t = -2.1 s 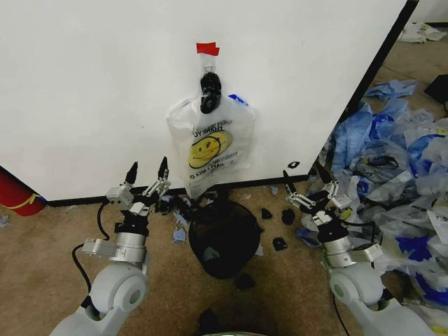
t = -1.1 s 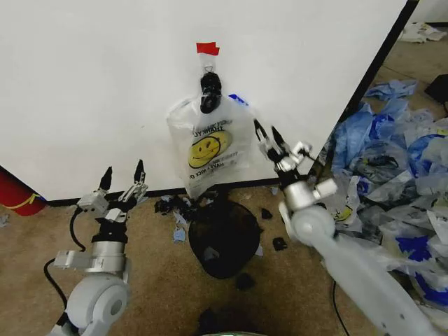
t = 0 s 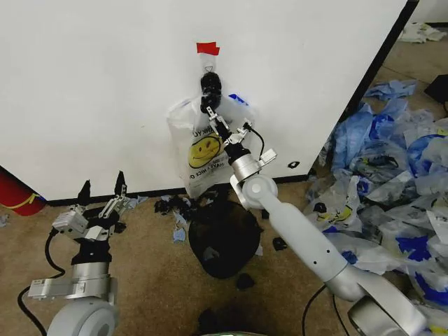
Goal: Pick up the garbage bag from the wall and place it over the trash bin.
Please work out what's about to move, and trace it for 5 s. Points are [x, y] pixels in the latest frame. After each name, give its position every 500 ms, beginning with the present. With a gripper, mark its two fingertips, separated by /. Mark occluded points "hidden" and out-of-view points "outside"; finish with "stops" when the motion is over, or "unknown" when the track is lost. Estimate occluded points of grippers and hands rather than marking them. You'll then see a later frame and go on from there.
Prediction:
translucent plastic bag with blue handles: [210, 142] [209, 142] [208, 142] [208, 142] [209, 142] [209, 143] [210, 143] [211, 143] [213, 146] [219, 148] [219, 150]
robot's left gripper: [88, 181]/[119, 173] [89, 184]/[120, 175] [95, 186]/[125, 178] [104, 189]/[133, 182] [108, 191]/[137, 184] [111, 193]/[140, 186] [115, 195]/[143, 188] [118, 196]/[147, 190] [121, 196]/[149, 190] stops
robot's right gripper: [215, 110]/[207, 99] [210, 108]/[202, 96] [206, 107]/[198, 97] [206, 105]/[202, 100] [207, 103]/[207, 103] [211, 112]/[211, 112] [216, 128]/[216, 127] [216, 144]/[216, 144] [217, 154]/[217, 154] [221, 162]/[221, 162] [224, 169]/[224, 169]

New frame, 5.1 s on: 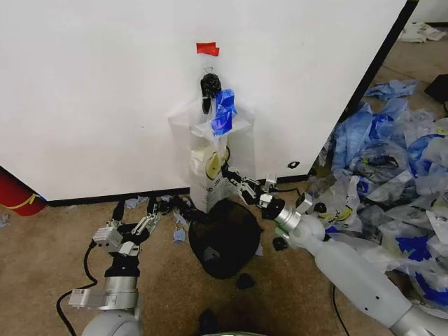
translucent plastic bag with blue handles: [219, 150] [225, 151] [230, 152] [227, 153] [230, 155] [231, 159] [231, 163] [233, 167] stops
robot's left gripper: [124, 198]/[152, 192] [125, 199]/[154, 193] [126, 202]/[155, 196] [127, 201]/[156, 196] [128, 201]/[157, 196] [127, 200]/[157, 196] [129, 200]/[158, 195] [131, 200]/[160, 195] [133, 200]/[161, 196] [134, 202]/[163, 198] [136, 202]/[165, 198]
robot's right gripper: [225, 170]/[225, 170] [232, 174]/[232, 174] [237, 182]/[237, 182] [240, 187]/[240, 187] [241, 192]/[241, 192] [242, 196]/[242, 196] [245, 205]/[245, 205] [246, 212]/[246, 212] [249, 220]/[249, 220] [251, 232]/[251, 232] [256, 243]/[256, 243]

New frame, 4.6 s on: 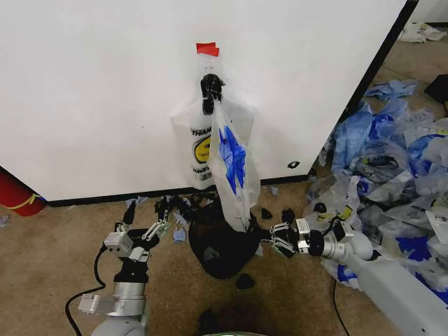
robot's left gripper: [135, 202]/[163, 198] [137, 202]/[165, 199] [146, 206]/[174, 204] [184, 180]/[210, 184] [197, 159]/[222, 165] [205, 158]/[230, 166] [199, 155]/[226, 163] [208, 154]/[236, 161] [214, 156]/[241, 164] [221, 156]/[235, 160] [227, 160]/[227, 160]
robot's right gripper: [252, 234]/[252, 234] [257, 242]/[257, 242] [252, 215]/[252, 215] [255, 209]/[255, 209] [256, 213]/[256, 214] [262, 212]/[262, 212] stops

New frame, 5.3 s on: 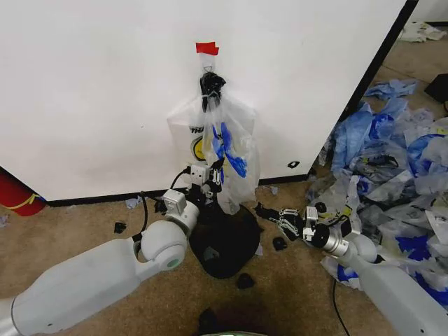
translucent plastic bag with blue handles: [232, 160] [226, 157] [221, 155] [218, 154] [218, 156] [218, 157] [220, 158] [223, 159] [227, 160] [228, 169] [228, 184]
robot's left gripper: [222, 158]/[222, 158] [212, 158]/[212, 158] [209, 156]/[209, 156] [207, 157]/[207, 157] [211, 157]/[211, 157] [214, 159]/[214, 159] [213, 162]/[213, 162] [209, 164]/[209, 164] [210, 174]/[210, 174] [194, 150]/[195, 150] [198, 177]/[198, 177]
robot's right gripper: [263, 210]/[263, 210] [268, 203]/[268, 203] [290, 160]/[283, 172] [262, 133]/[247, 148] [240, 143]/[228, 155] [232, 147]/[224, 155] [232, 150]/[232, 150] [241, 148]/[241, 148] [245, 156]/[245, 156] [260, 146]/[259, 146] [253, 162]/[253, 162]

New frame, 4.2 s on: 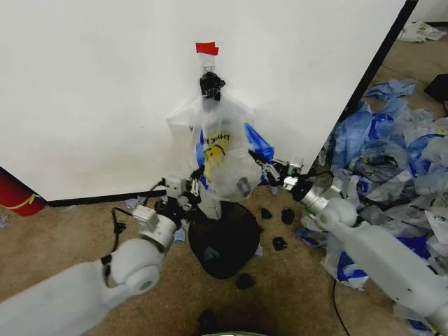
translucent plastic bag with blue handles: [228, 160] [228, 175] [228, 190] [228, 204] [227, 204] [226, 205] [226, 215] stops
robot's left gripper: [203, 166]/[203, 166] [195, 152]/[195, 152] [199, 197]/[199, 197] [202, 210]/[202, 210] [202, 212]/[202, 212] [208, 208]/[208, 208] [208, 218]/[208, 218] [202, 221]/[209, 223] [192, 218]/[212, 223] [203, 221]/[209, 222] [206, 225]/[206, 225]
robot's right gripper: [252, 151]/[252, 151] [260, 145]/[260, 145] [252, 175]/[252, 175] [252, 191]/[252, 191] [249, 202]/[249, 202] [245, 202]/[245, 202] [244, 210]/[244, 210] [244, 217]/[244, 217] stops

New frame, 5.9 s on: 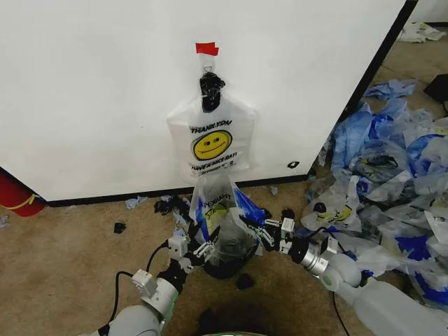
translucent plastic bag with blue handles: [224, 218] [224, 218] [224, 218] [225, 218] [225, 219] [226, 219] [226, 221] [228, 226] [230, 233] [231, 246] [232, 251]
robot's left gripper: [201, 224]/[218, 228] [190, 223]/[214, 228] [193, 227]/[217, 232] [197, 226]/[218, 230] [206, 228]/[213, 230] [207, 230]/[208, 230] [197, 233]/[197, 233] [194, 235]/[194, 235] [190, 245]/[190, 245] [189, 257]/[189, 257] [188, 260]/[188, 260]
robot's right gripper: [243, 217]/[243, 217] [243, 215]/[243, 216] [244, 215]/[244, 215] [245, 214]/[245, 214] [244, 214]/[244, 214] [243, 215]/[243, 215] [249, 217]/[249, 217] [255, 231]/[255, 231] [255, 231]/[255, 231] [258, 247]/[258, 247] [263, 244]/[263, 244]

